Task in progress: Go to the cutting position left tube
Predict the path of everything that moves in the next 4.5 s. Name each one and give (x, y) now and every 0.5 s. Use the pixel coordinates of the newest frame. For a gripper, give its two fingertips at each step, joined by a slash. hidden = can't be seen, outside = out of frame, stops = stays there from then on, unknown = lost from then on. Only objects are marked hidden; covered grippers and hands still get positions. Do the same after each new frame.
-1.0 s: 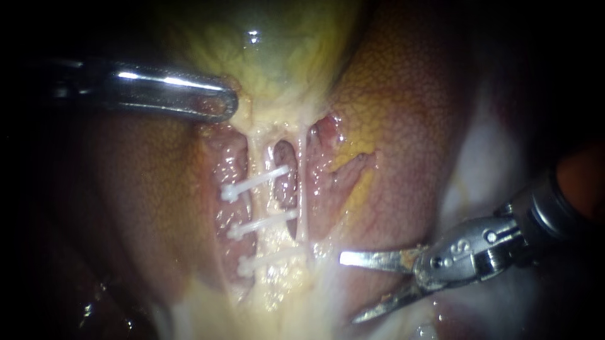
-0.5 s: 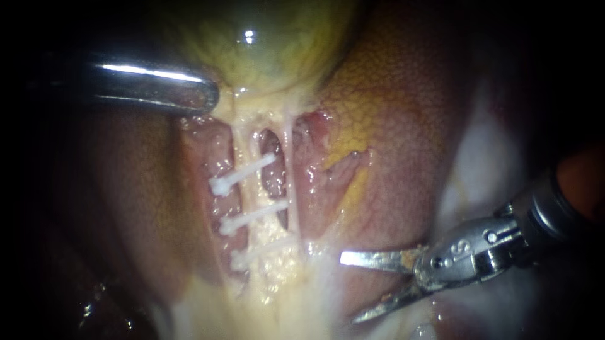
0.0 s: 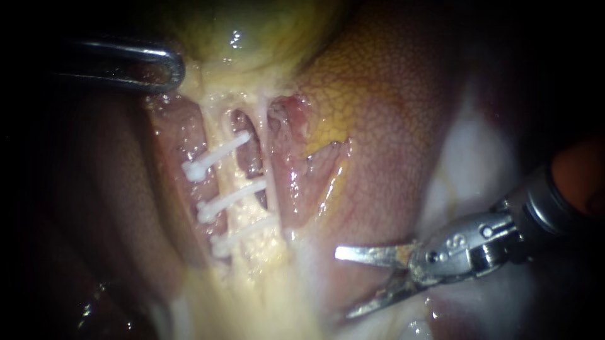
pale tube with three white clips: (235, 178) (235, 178) (236, 180) (236, 180) (236, 180) (236, 182) (235, 184) (234, 185) (232, 186) (227, 188)
left gripper: (183, 68)/(181, 77) (184, 70)/(181, 78) (186, 72)/(184, 80) (188, 73)/(185, 82) (188, 74)/(185, 82) (188, 74)/(186, 83) (190, 75)/(187, 84) stops
right gripper: (336, 252)/(343, 317) (307, 234)/(324, 299) (282, 211)/(302, 273) (263, 184)/(282, 241) (248, 162)/(261, 214) (233, 160)/(239, 210) (215, 166)/(224, 216) (191, 172)/(210, 220) (168, 177)/(196, 224) (150, 184)/(184, 232)

